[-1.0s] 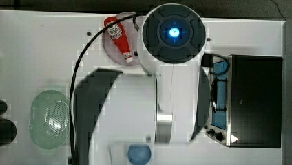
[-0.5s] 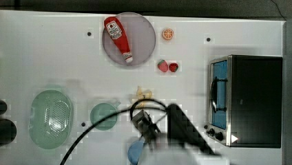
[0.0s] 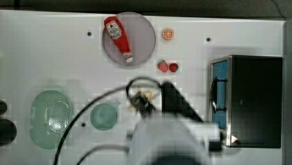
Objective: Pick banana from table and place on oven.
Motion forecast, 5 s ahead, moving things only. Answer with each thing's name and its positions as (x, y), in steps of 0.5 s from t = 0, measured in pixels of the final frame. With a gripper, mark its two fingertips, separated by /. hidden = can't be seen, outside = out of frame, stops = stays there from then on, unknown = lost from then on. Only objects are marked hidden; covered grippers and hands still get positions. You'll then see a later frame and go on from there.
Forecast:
peeled toy banana: (141, 98) hidden (141, 98) hidden hidden hidden hidden (168, 72) (223, 87) hidden (254, 107)
gripper: (166, 128)/(145, 101) (158, 104)/(143, 87) (155, 105)/(142, 89) (148, 104)/(138, 89) (144, 108)/(137, 99) (144, 104)/(140, 99) (148, 90)/(144, 83) (175, 74)/(170, 64) (231, 92)/(227, 83) (273, 111)/(266, 102) (277, 117)/(259, 100)

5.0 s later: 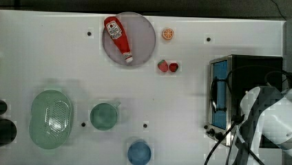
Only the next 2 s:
gripper: (278, 117)/(259, 99) (281, 111)/(257, 94) (245, 98)/(219, 75) (164, 94)/(143, 69) (161, 104)/(143, 79)

